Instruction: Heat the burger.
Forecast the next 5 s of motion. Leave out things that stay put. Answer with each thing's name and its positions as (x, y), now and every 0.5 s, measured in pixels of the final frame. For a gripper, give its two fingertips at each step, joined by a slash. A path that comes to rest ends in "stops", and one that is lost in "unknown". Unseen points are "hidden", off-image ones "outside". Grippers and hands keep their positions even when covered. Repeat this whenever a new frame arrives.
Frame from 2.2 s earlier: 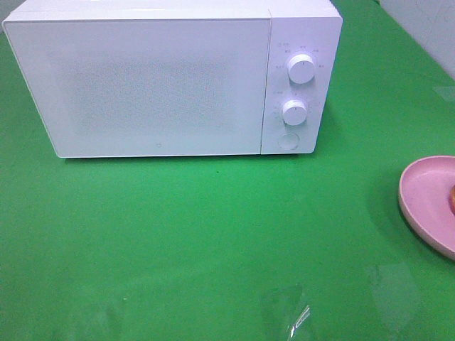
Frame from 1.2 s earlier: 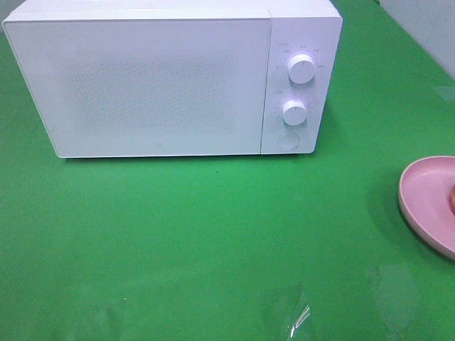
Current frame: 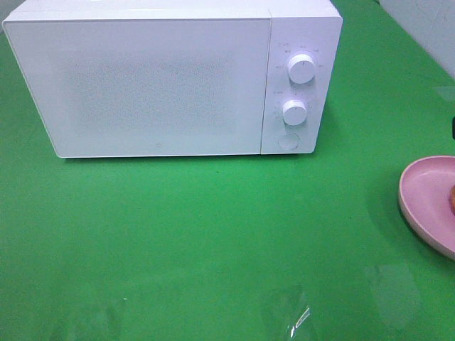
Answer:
black robot gripper: outside (414, 109)/(415, 117) (369, 97)/(370, 105) (317, 107)/(318, 117) (301, 124)/(303, 131) (296, 151)/(301, 151) (292, 162)/(299, 162) (303, 154)/(307, 157) (310, 154)/(312, 160) (306, 166)/(307, 172) (298, 172)/(299, 178)

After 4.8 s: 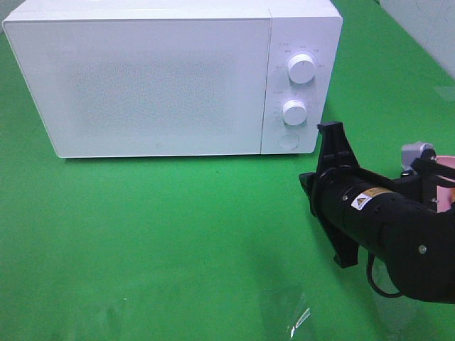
white microwave door: (144, 88) (144, 88) (144, 88) (144, 88) (144, 88) (144, 91) (144, 99) (144, 107) (111, 143) (100, 151) (100, 151)
black robot gripper: (301, 175)/(302, 181) (293, 167)/(294, 173) (291, 151)/(293, 157) (290, 147)/(291, 152) (288, 142)/(289, 147) (286, 139)/(287, 144) (285, 138)/(286, 143) (284, 137)/(284, 142) (284, 137)/(284, 142) (287, 139)/(287, 144) (290, 153)/(291, 158)

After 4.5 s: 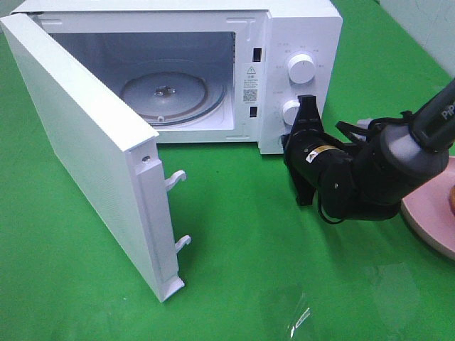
black robot gripper: (287, 139)/(287, 144) (290, 153)/(291, 158) (293, 167)/(295, 171) (294, 185)/(297, 189) (302, 202)/(308, 206) (326, 207)/(338, 211) (353, 214)/(395, 199) (383, 213)/(445, 188) (400, 216)/(454, 192) (384, 224)/(445, 206) (376, 230)/(431, 214)

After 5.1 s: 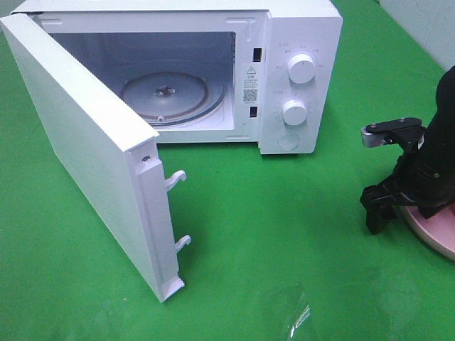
pink plate: (454, 210) (454, 210) (454, 209) (454, 205) (454, 208) (454, 217) (454, 222) (454, 228) (454, 233) (454, 237) (439, 236)
burger with lettuce: (454, 195) (454, 194) (454, 194) hidden hidden hidden hidden hidden hidden (454, 207) (452, 203)
black robot gripper: (374, 232)/(429, 216) (390, 226)/(422, 216) (407, 223)/(419, 215) (421, 225)/(431, 216) (423, 231)/(434, 221) (433, 244)/(443, 234) (444, 257)/(452, 246) (450, 269)/(454, 256) (445, 281)/(449, 267) (435, 291)/(438, 277) (426, 292)/(428, 278)

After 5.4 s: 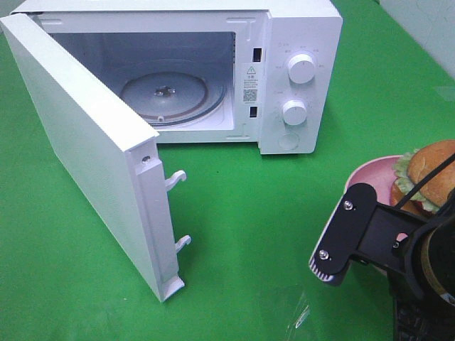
pink plate: (427, 220) (402, 203) (365, 193) (321, 198) (294, 200) (279, 200) (270, 195) (257, 174) (245, 170) (231, 168) (211, 153)
burger with lettuce: (441, 185) (411, 168) (369, 159) (316, 159) (283, 160) (263, 162) (255, 158) (242, 137) (225, 135) (208, 135) (193, 122)
black robot gripper: (423, 277)/(425, 263) (412, 258)/(414, 244) (387, 247)/(390, 233) (357, 245)/(360, 231) (341, 242)/(344, 228) (335, 237)/(339, 224) (332, 229)/(336, 217) (321, 207)/(325, 194) (304, 200)/(309, 187) (285, 194)/(289, 181) (260, 175)/(264, 164)

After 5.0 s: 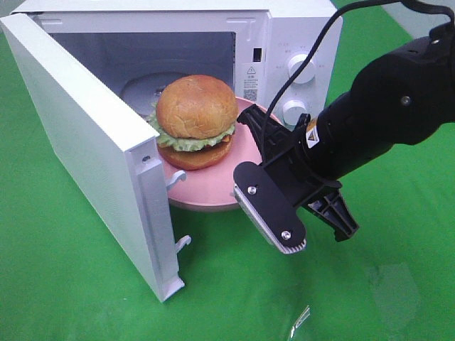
pink plate: (211, 153) (199, 136) (188, 128) (177, 122) (168, 116) (162, 102) (159, 99) (158, 97) (158, 93) stops
burger with lettuce: (193, 122) (183, 106) (173, 100) (163, 96) (154, 90) (151, 80) (148, 77) (147, 76) (150, 71) stops
black robot gripper: (260, 175)/(264, 164) (240, 156)/(243, 145) (223, 146)/(226, 136) (211, 140)/(214, 129) (198, 132)/(201, 122) (186, 119)/(190, 110) (178, 116)/(182, 107) (174, 114)/(178, 105) (173, 111)/(177, 102) (172, 111)/(175, 99) (171, 112)/(174, 96)

